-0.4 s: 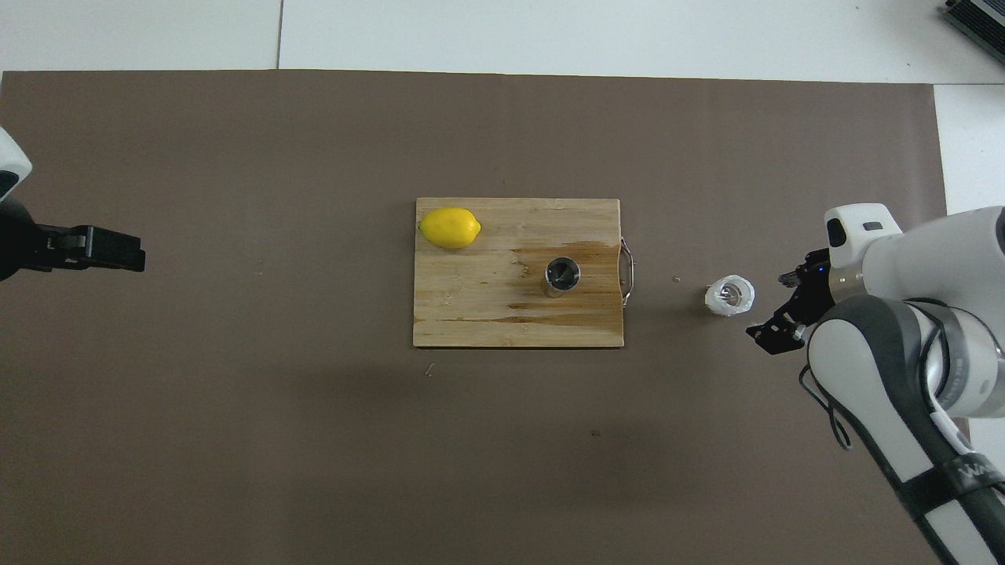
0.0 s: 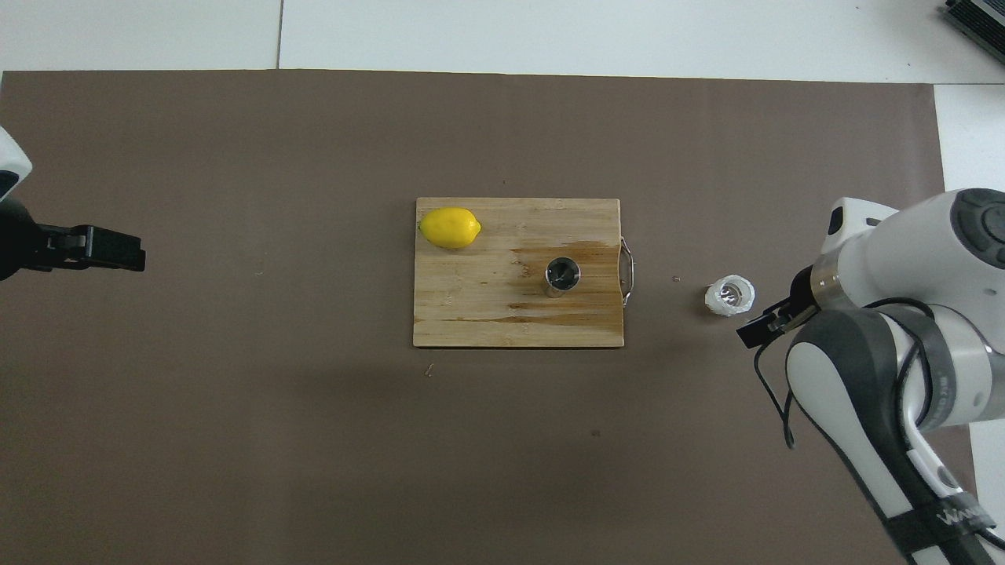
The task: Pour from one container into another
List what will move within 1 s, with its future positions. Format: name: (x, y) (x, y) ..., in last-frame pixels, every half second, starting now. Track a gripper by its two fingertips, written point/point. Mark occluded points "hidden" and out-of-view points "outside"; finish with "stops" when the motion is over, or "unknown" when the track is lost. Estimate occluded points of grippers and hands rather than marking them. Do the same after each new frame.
robot's right gripper: (825, 303)/(758, 310) (904, 281)/(824, 270) (938, 296)/(854, 284)

